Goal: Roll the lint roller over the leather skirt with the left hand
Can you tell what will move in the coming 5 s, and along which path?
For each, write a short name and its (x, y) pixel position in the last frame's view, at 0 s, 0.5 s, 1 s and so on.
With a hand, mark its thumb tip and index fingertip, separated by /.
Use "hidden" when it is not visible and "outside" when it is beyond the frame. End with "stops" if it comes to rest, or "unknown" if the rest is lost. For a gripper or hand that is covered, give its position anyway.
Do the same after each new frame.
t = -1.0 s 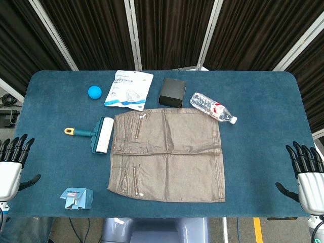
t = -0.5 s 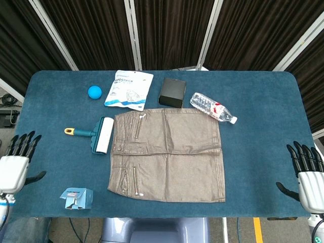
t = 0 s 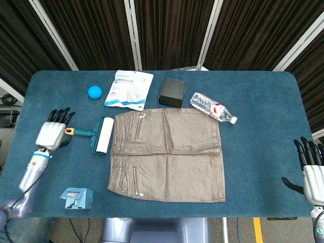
teal lint roller with white roll: (95, 135) (95, 135) (95, 135) (95, 135) (97, 133) (104, 133) (117, 134) (133, 138) (154, 148) (161, 154) (137, 142)
left robot hand: (71, 136)/(75, 112) (86, 137)/(91, 119) (88, 137)/(92, 123) (90, 137)/(93, 127) (91, 135)/(93, 127) (97, 135)/(102, 126) (112, 136)/(117, 126) (130, 141)/(136, 131) (153, 152)/(157, 142) (161, 157)/(164, 148) (137, 144)/(140, 135)
right robot hand: (282, 178)/(295, 140) (286, 177)/(299, 139) (286, 176)/(299, 139) (287, 176)/(300, 139) (287, 176)/(300, 139) (289, 176)/(303, 138) (292, 173)/(308, 136) (296, 172)/(315, 135) (299, 171)/(320, 134) stops

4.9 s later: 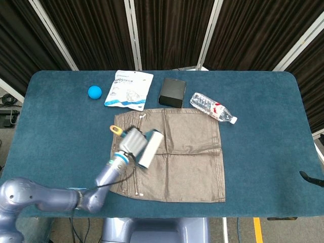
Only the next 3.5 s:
teal lint roller with white roll: (142, 144) (119, 134) (132, 137) (154, 149) (158, 151) (133, 137) (107, 129) (95, 128)
left robot hand: (141, 146)/(145, 137) (120, 136)/(123, 126) (132, 141)/(135, 131) (154, 152)/(158, 143) (158, 154)/(162, 144) (134, 139)/(136, 130) (108, 132)/(111, 123) (95, 130)/(98, 120)
right robot hand: (300, 172)/(321, 134) (296, 172)/(315, 135) (298, 172)/(318, 134) (299, 172)/(320, 134) (301, 172)/(323, 135) (298, 172)/(319, 135) (295, 173)/(313, 135) (293, 174)/(311, 136)

